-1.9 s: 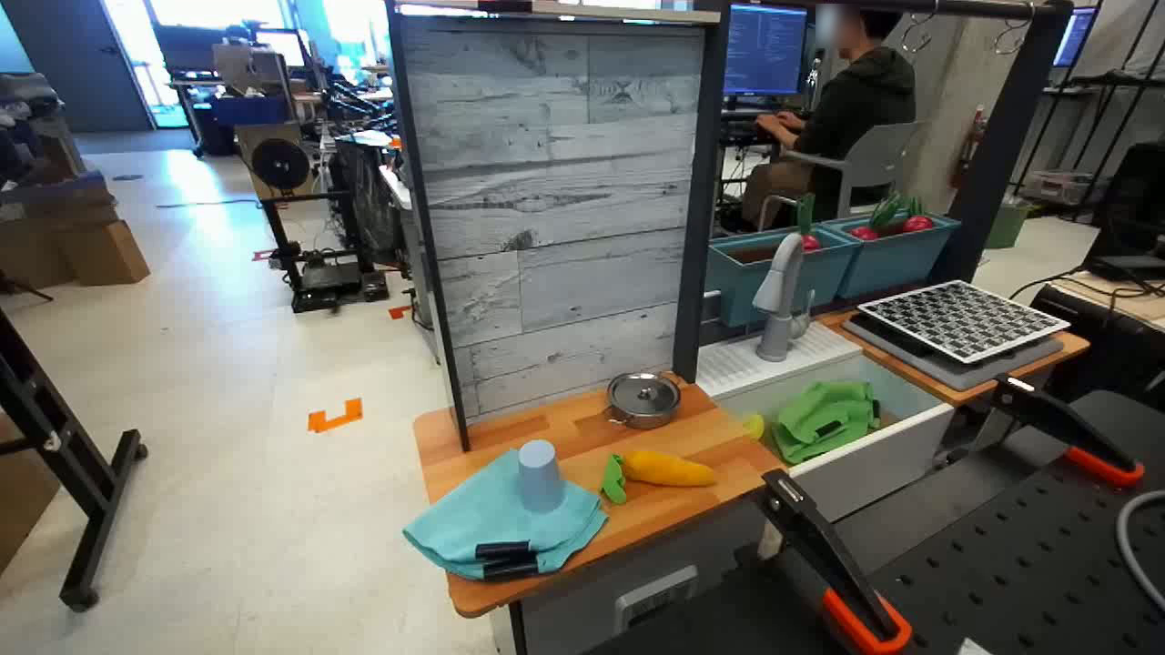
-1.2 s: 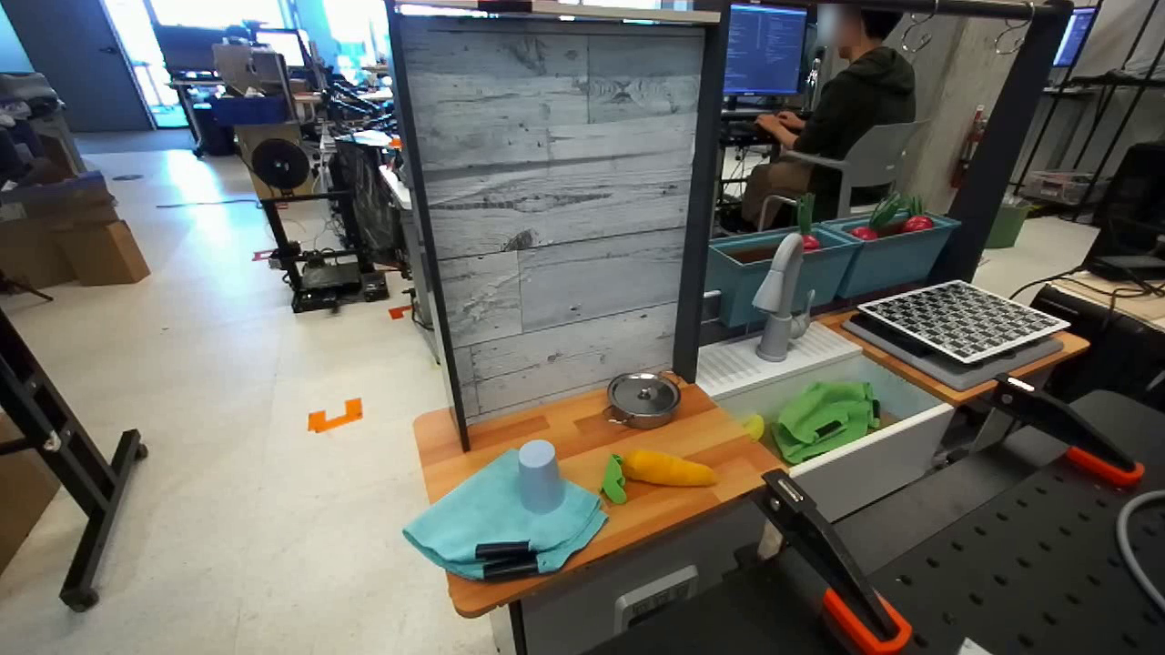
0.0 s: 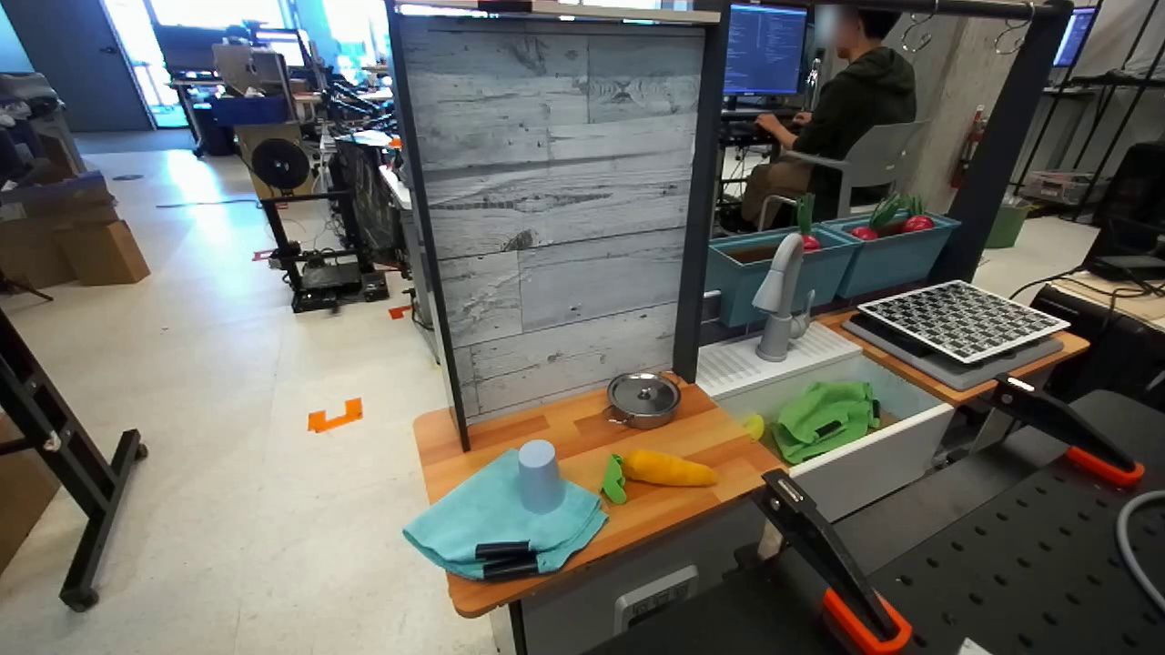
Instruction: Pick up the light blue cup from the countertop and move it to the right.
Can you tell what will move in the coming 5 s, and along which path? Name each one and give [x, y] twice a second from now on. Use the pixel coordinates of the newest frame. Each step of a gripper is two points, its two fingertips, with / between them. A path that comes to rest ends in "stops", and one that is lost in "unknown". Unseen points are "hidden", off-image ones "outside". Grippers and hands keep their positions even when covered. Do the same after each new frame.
gripper: outside outside outside outside [1028, 20]/[914, 75] [833, 147]/[735, 190] [686, 264]/[595, 309] [623, 346]/[539, 393] [604, 389]/[533, 437] [580, 410]/[514, 463] [573, 423]/[514, 481]

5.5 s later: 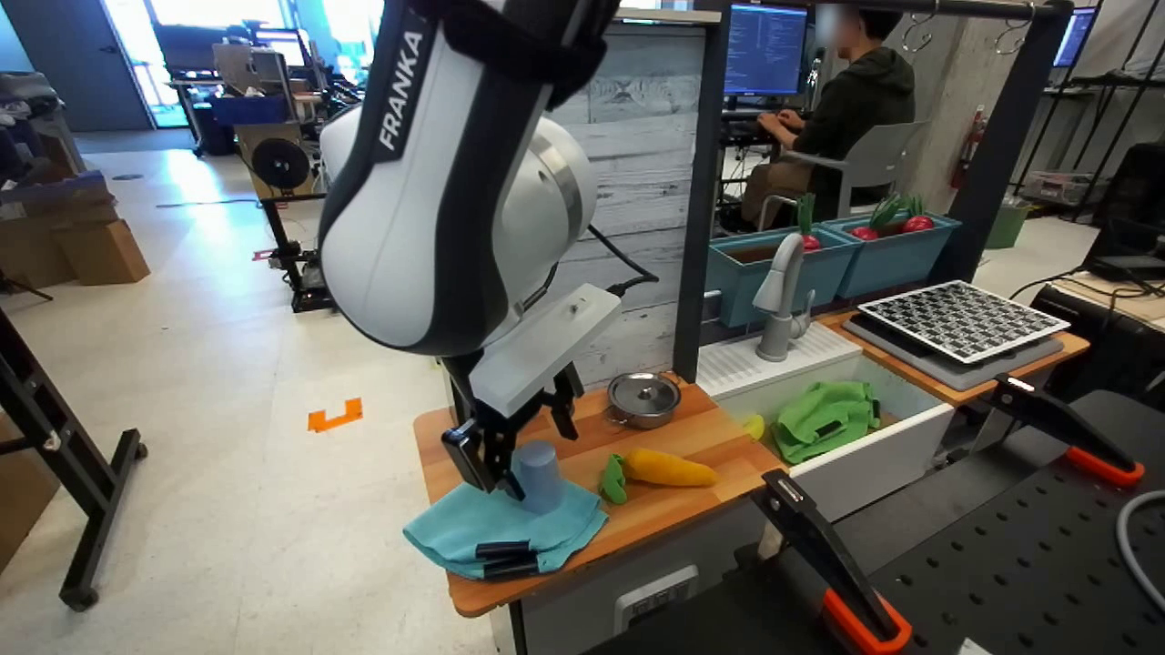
light blue cup: [541, 477] [543, 474] [548, 471] [614, 435] [704, 386] [715, 398] [718, 410] [712, 420] stops
gripper: [569, 435]/[520, 491] [559, 446]/[534, 475] [564, 441]/[539, 470] [630, 407]/[606, 434] [724, 363]/[699, 383] [744, 365]/[718, 384] [739, 397]/[711, 413] [731, 409]/[703, 423] [737, 392]/[686, 415] [737, 368]/[680, 394] [753, 333]/[695, 368]

